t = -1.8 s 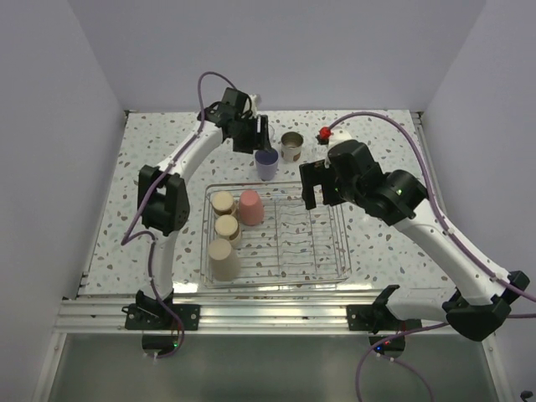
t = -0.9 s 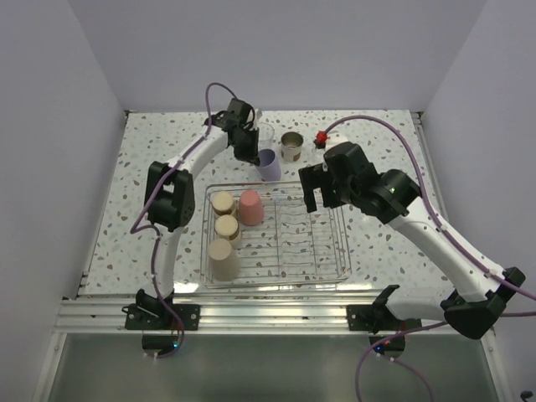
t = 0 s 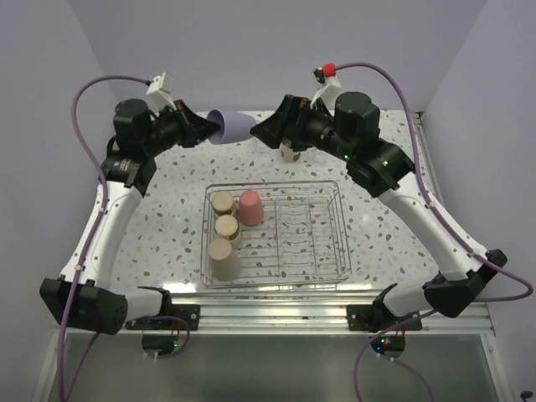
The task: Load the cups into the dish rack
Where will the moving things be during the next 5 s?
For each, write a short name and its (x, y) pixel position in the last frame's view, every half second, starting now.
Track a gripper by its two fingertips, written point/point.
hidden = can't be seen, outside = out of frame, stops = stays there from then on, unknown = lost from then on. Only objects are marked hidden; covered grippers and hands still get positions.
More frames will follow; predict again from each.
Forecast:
lavender cup: (232, 126) (224, 120) (223, 122) (225, 122) (223, 127) (248, 137) (268, 177) (262, 227) stops
robot's left gripper: (218, 126)/(218, 125) (208, 117)/(209, 117) (213, 125)/(213, 125) (215, 123)/(215, 123) (217, 125)/(218, 124) (212, 146)/(227, 142) (183, 150)/(208, 143) (178, 158)/(204, 149) (174, 163)/(200, 153) stops
robot's right gripper: (253, 128)/(277, 128) (233, 113)/(240, 126) (236, 113)/(240, 127) (236, 112)/(237, 125) (232, 115)/(234, 126) (256, 125)/(262, 133) (266, 180)/(281, 174) (257, 226)/(274, 213) (257, 230)/(274, 217) (254, 227)/(271, 214) (251, 226)/(268, 213)

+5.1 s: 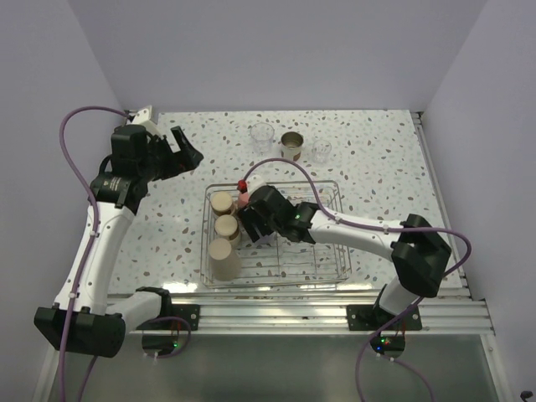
large clear glass: (262, 137) (262, 137) (262, 137) (262, 137) (262, 137) (261, 139) (257, 140) (251, 124) (247, 111) (254, 133) (243, 141)
robot's left gripper: (175, 164)/(201, 156) (175, 164)/(201, 155) (175, 160)/(202, 152) (180, 158)/(205, 150) (180, 162)/(205, 153) (179, 161)/(205, 153) (179, 162)/(204, 153) (185, 155)/(211, 149) (204, 145)/(223, 149) (219, 152)/(229, 159) (225, 148)/(229, 157)
robot's right gripper: (249, 229)/(269, 214) (250, 229)/(274, 211) (278, 119)/(310, 114) (258, 119)/(278, 120) (261, 130)/(276, 131) (263, 137)/(277, 138) (269, 136)/(269, 136) (263, 120)/(263, 120) (264, 120)/(264, 120) (273, 134)/(273, 134) (260, 143)/(260, 143)

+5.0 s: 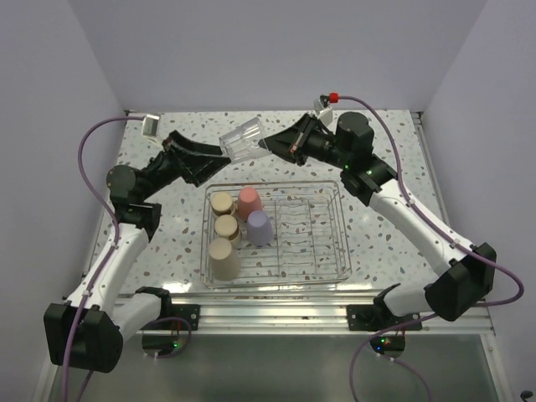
large clear glass: (244, 141) (232, 149) (229, 145) (232, 148) (244, 175) (251, 211) (255, 242) (260, 253) stops
robot's left gripper: (225, 148)/(229, 157) (227, 146)/(229, 153) (227, 145)/(229, 150) (227, 135)/(233, 139) (221, 156)/(238, 162) (246, 217)/(261, 231) (250, 242)/(267, 257) (251, 248)/(267, 264) (250, 247)/(267, 264) (260, 229)/(282, 250) (249, 191)/(278, 209)
robot's right gripper: (260, 143)/(260, 143) (249, 150)/(249, 150) (243, 147)/(243, 147) (243, 142)/(251, 152) (300, 153)/(319, 162) (310, 169)/(329, 176) (313, 171)/(332, 177) (315, 173)/(335, 178) (315, 173)/(334, 178) (312, 164)/(331, 169) (291, 133)/(309, 139)

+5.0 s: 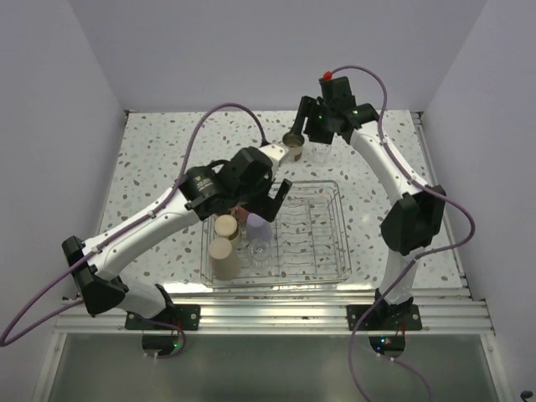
cream cup with brown band: (291, 147) (291, 147) (291, 147) (290, 147) (289, 134) (295, 98) (290, 114) (287, 110) (272, 119) (270, 120) (279, 120)
robot's left gripper: (249, 191)/(278, 209) (231, 175)/(263, 188) (221, 171)/(253, 182) (218, 175)/(250, 185) (220, 167)/(252, 176) (232, 140)/(254, 142) (263, 133)/(263, 137) (266, 130)/(265, 134) (268, 123)/(264, 127) (268, 121)/(264, 124) (273, 121)/(276, 123)
robot's right gripper: (291, 133)/(309, 139) (287, 128)/(305, 132) (290, 136)/(307, 139) (296, 146)/(302, 147) (295, 142)/(296, 142) (305, 103)/(306, 104) (299, 122)/(299, 123) (295, 118)/(295, 118) (280, 127)/(280, 127) (278, 128)/(278, 128) (304, 119)/(318, 136)

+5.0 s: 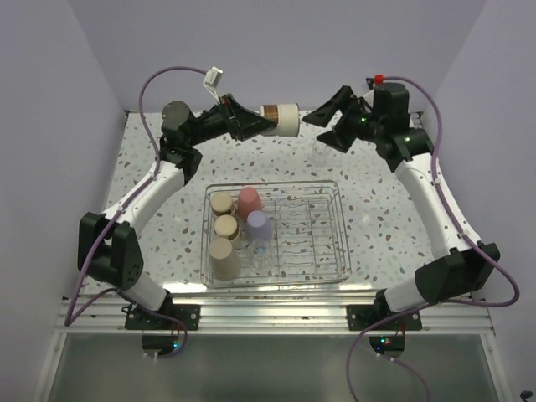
cream cup with brown band: (280, 120) (330, 162) (329, 203) (321, 209) stops
small clear glass: (321, 151) (321, 151) hidden (321, 151) (321, 151) (321, 151) (321, 151) (321, 151) (321, 151) (321, 150) (325, 139)
robot's left gripper: (273, 121)/(276, 123) (315, 157)/(328, 165) (316, 195)/(331, 208) (311, 202)/(326, 216) (310, 199)/(326, 214) (311, 188)/(331, 207) (270, 146)/(299, 160) (224, 158)/(257, 166) (222, 163)/(256, 169) (223, 160)/(257, 166) (220, 159)/(254, 165)
robot's right gripper: (305, 119)/(318, 136) (353, 136)/(378, 151) (360, 149)/(387, 163) (359, 153)/(386, 166) (358, 154)/(386, 167) (356, 155)/(383, 167) (343, 130)/(368, 141) (325, 135)/(342, 143) (324, 146)/(337, 152) (328, 153)/(331, 154) (329, 151)/(330, 151)

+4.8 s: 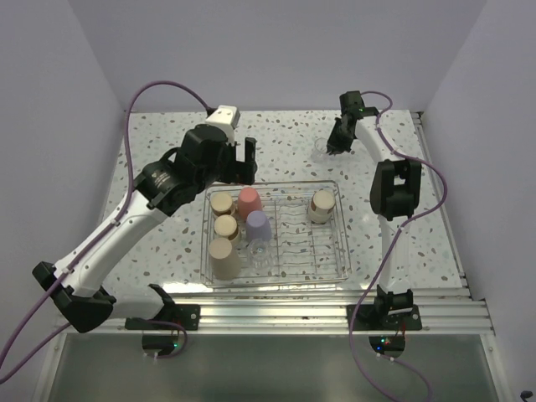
small clear glass: (322, 150) (333, 117) (323, 124) (327, 107) (315, 119) (303, 125) (292, 131) (290, 131) (289, 130) (289, 130) (285, 132)
robot's left gripper: (222, 160)/(255, 166) (223, 157)/(256, 163) (257, 134)/(281, 143) (284, 140)/(289, 147) (291, 135)/(292, 140) (293, 125)/(292, 131) (292, 122)/(292, 127) (293, 127)/(295, 130) (293, 127)/(296, 129) (291, 127)/(294, 129) (285, 122)/(292, 124)
robot's right gripper: (329, 153)/(330, 153) (340, 124)/(340, 125) (331, 132)/(332, 133) (334, 111)/(333, 112) (321, 126)/(321, 127) (304, 140)/(304, 141) (298, 138)/(298, 139) (296, 134)/(296, 135) (295, 136)/(295, 137) (295, 136)/(295, 137) (303, 129)/(307, 142)

